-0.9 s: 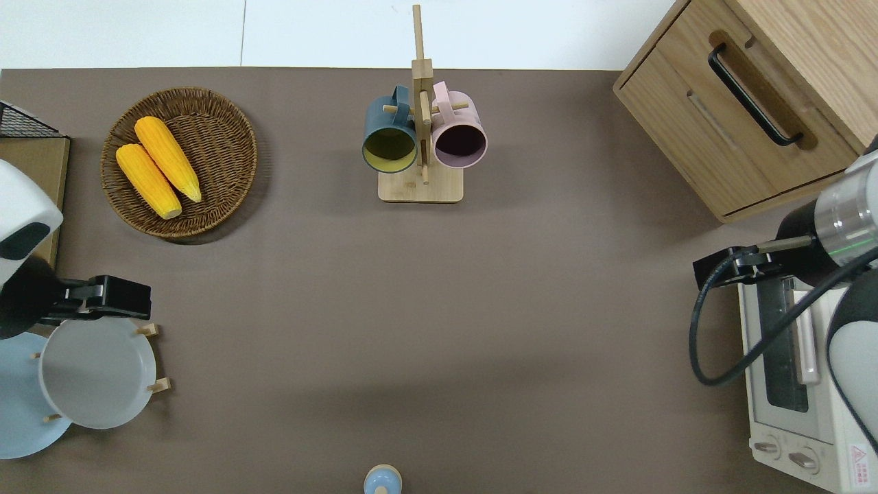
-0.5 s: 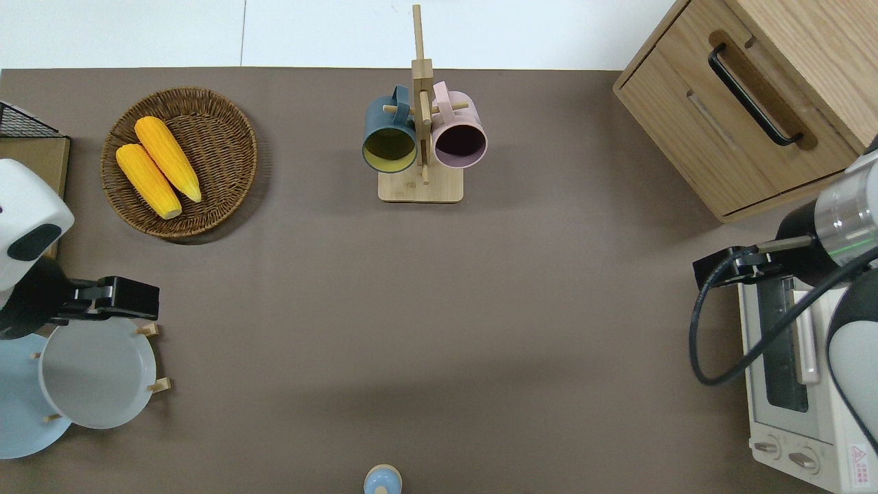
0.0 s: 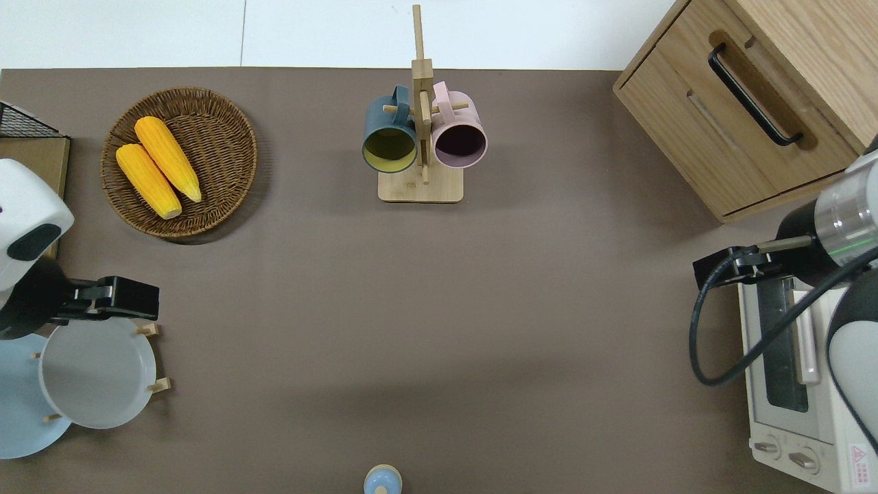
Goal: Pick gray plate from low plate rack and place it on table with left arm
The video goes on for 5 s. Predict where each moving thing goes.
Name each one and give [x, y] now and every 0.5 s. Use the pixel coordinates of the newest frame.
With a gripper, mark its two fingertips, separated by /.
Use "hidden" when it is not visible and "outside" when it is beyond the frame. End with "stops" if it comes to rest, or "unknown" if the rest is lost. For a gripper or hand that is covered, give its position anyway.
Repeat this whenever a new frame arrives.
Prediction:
robot's left gripper: [154, 311]/[70, 317] [111, 324]/[27, 329] [42, 354]/outside [60, 360]/outside [80, 358]/[14, 366] [95, 368]/[34, 377] [84, 373]/[43, 379] [72, 376]/[62, 377] [71, 376]/[63, 377] [64, 376]/[56, 377] [19, 387]/[10, 388]

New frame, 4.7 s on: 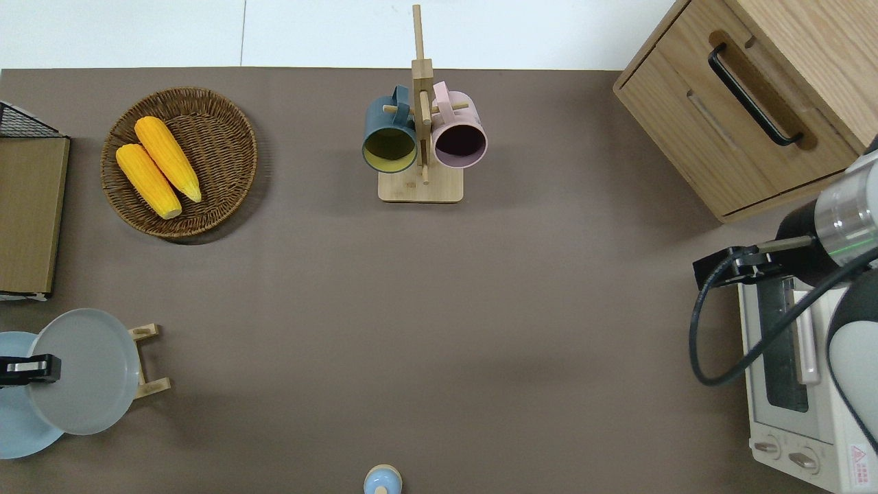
gray plate: [84, 370] [96, 370] [108, 370] [125, 368] [163, 361] [200, 353] [232, 344] [244, 339] [253, 335] [252, 333] [240, 335]
robot's left gripper: [52, 378]/[44, 380] [1, 391]/outside outside [114, 375]/[104, 378] [147, 366]/[138, 368] [177, 357]/[169, 359] [214, 348]/[206, 350] [234, 339]/[225, 341] [243, 337]/[233, 339] [263, 327]/[207, 343] [231, 317]/[166, 330]

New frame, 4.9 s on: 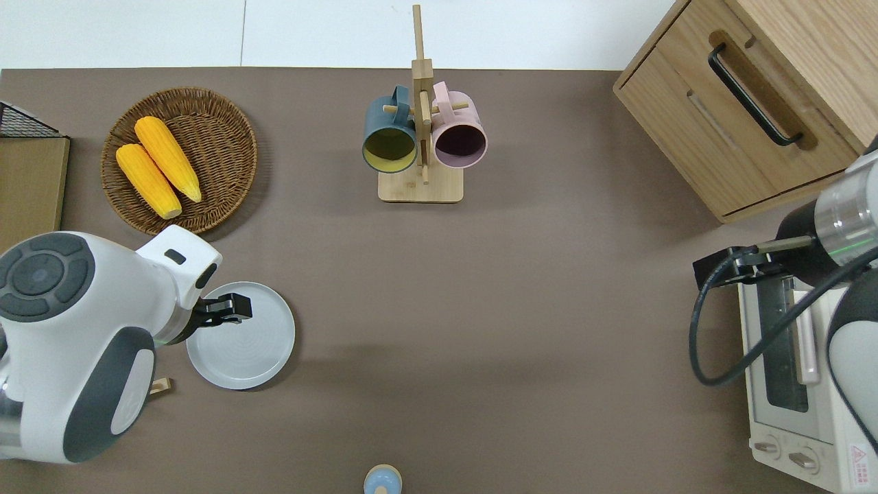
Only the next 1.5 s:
robot's left gripper: [237, 318]/[174, 331] [211, 289]/[141, 304] [177, 266]/[99, 282] [182, 264]/[106, 276]

